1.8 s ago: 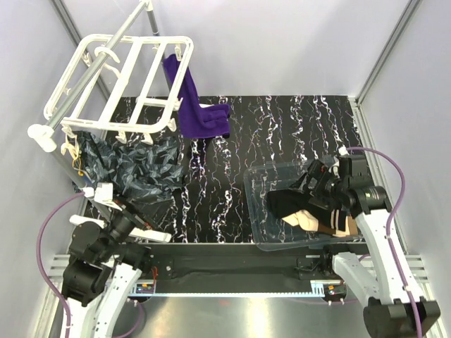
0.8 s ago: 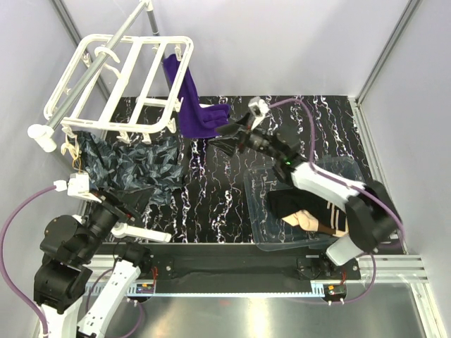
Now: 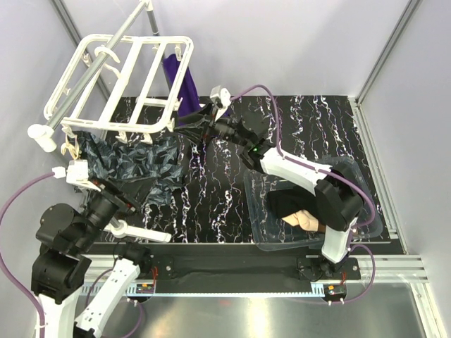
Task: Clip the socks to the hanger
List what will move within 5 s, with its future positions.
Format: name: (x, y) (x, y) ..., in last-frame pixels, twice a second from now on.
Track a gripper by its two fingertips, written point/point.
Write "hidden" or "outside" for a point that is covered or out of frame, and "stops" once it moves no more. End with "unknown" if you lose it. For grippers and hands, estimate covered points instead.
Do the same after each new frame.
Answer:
robot's left gripper: (142, 177)/(154, 176) (142, 168)/(153, 167) (144, 163)/(154, 162) (158, 151)/(166, 148) (165, 138)/(172, 133) (181, 130)/(188, 122) (178, 124)/(184, 116) (179, 123)/(186, 116) (183, 118)/(183, 117) (175, 116)/(176, 115) (175, 119)/(176, 118)
robot's right gripper: (174, 129)/(178, 120) (169, 135)/(172, 126) (167, 131)/(168, 127) (170, 131)/(171, 129) (182, 126)/(184, 123) (188, 131)/(189, 128) (186, 131)/(188, 129) (188, 130)/(189, 128) (189, 130)/(191, 125) (229, 155)/(252, 141) (289, 189)/(309, 195)

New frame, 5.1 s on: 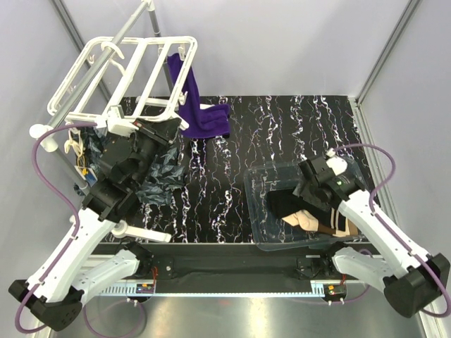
black sock with tan stripes: (307, 206) (306, 206) (300, 204) (287, 208) (285, 208) (286, 208) (289, 207) (287, 202) (286, 199) (281, 210) (274, 218)
robot's right gripper: (300, 194)/(316, 202) (308, 192)/(320, 207) (307, 201)/(307, 201) (275, 209)/(284, 212) (295, 193)/(308, 203) (299, 199)/(308, 206) (305, 204)/(305, 204) (310, 191)/(310, 191) (297, 180)/(297, 180) (284, 202)/(284, 202) (277, 195)/(292, 200)

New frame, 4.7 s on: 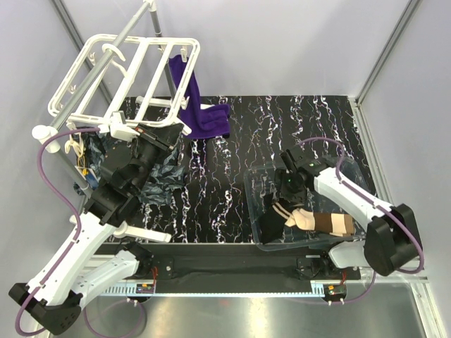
white clip hanger: (123, 81) (123, 81) (123, 81) (123, 81) (124, 83) (126, 87) (125, 89) stops
black sock with tan stripes: (275, 218) (274, 218) (274, 216) (268, 200) (243, 177) (216, 171) (209, 165) (212, 167) (209, 169) (204, 169) (203, 168)
robot's right gripper: (274, 202)/(289, 205) (274, 199)/(288, 205) (278, 201)/(279, 201) (287, 180)/(287, 180) (236, 150)/(236, 150) (213, 139)/(213, 139) (204, 134)/(204, 134) (201, 135)/(201, 135) (201, 140)/(201, 140) (198, 137)/(198, 137) (197, 132)/(197, 132)

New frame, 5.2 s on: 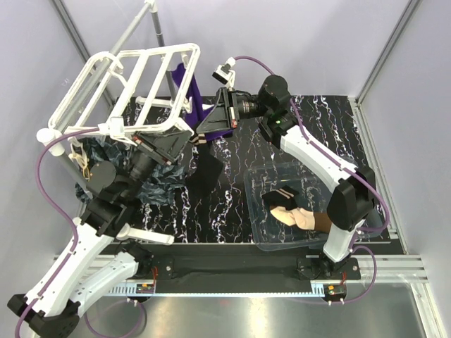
white clip hanger: (124, 90) (121, 91) (121, 93) (121, 93) (118, 92) (117, 90) (118, 90) (117, 88) (116, 87) stops
black sock with tan stripes: (204, 169) (202, 170) (175, 180) (154, 173) (175, 182) (172, 155) (177, 166) (179, 166) (183, 166) (184, 163) (190, 166)
purple sock: (199, 110) (196, 109) (202, 117) (201, 120) (197, 114) (193, 112) (195, 113) (195, 113) (192, 109) (189, 106) (189, 106)
robot's left gripper: (185, 131)/(189, 131) (180, 143)/(189, 142) (154, 169)/(168, 164) (135, 176)/(153, 164) (130, 171)/(140, 165) (122, 164)/(130, 161) (130, 154)/(142, 150) (104, 158)/(114, 155) (114, 160)/(126, 157) (123, 159)/(136, 156) (128, 159)/(140, 156)
robot's right gripper: (196, 132)/(196, 132) (194, 130)/(194, 131) (190, 129)/(198, 127) (184, 155)/(193, 149) (176, 148)/(184, 137) (183, 136)/(191, 128) (161, 173)/(165, 162) (141, 168)/(147, 156) (143, 157)/(155, 141) (155, 147)/(164, 136) (151, 147)/(158, 135)

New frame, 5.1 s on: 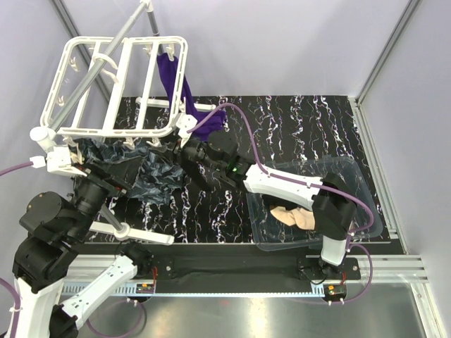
white clip hanger: (114, 87) (116, 87) (115, 87) (115, 88) (116, 88) (121, 92) (118, 100) (117, 100) (117, 100) stops
black sock with tan stripes: (191, 166) (183, 158) (186, 167) (186, 158) (187, 165) (192, 155) (195, 156) (197, 150) (191, 160) (192, 156) (196, 149)
robot's left gripper: (128, 160)/(140, 156) (128, 160)/(140, 157) (130, 159)/(141, 156) (130, 159)/(141, 156) (132, 158)/(143, 155) (163, 149)/(173, 147) (173, 141)/(179, 139) (172, 139)/(179, 136) (176, 136)/(180, 134) (176, 137)/(179, 135) (173, 139)/(176, 137)
robot's right gripper: (150, 148)/(156, 136) (149, 145)/(152, 138) (146, 149)/(150, 141) (144, 149)/(146, 143) (149, 154)/(150, 150) (174, 142)/(175, 139) (176, 153)/(177, 152) (176, 152)/(176, 151) (177, 152)/(177, 151) (181, 157)/(184, 153) (245, 160)/(264, 159)

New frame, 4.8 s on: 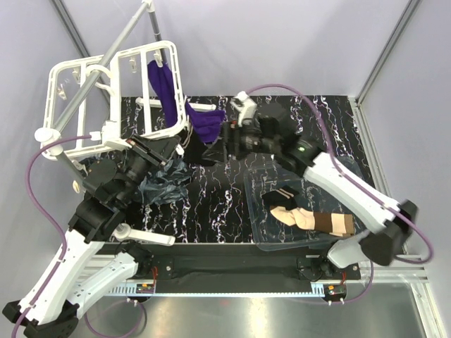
black sock with tan stripes: (195, 149) (196, 149) (194, 155) (195, 153) (188, 155) (189, 155) (190, 158) (194, 154) (185, 156) (188, 156) (195, 156)
black sock with tan stripes: (280, 198) (280, 198) (280, 198) (280, 198) (280, 197) (280, 196) (278, 185) (254, 184) (217, 174) (203, 172) (196, 167)
robot's right gripper: (205, 155)/(219, 150) (275, 187)/(292, 189) (296, 190)/(308, 197) (288, 189)/(297, 196) (290, 193)/(296, 199) (293, 191)/(293, 191) (287, 171)/(287, 171) (264, 165)/(264, 165) (216, 161)/(216, 161) (203, 148)/(203, 148) (197, 148)/(197, 148)

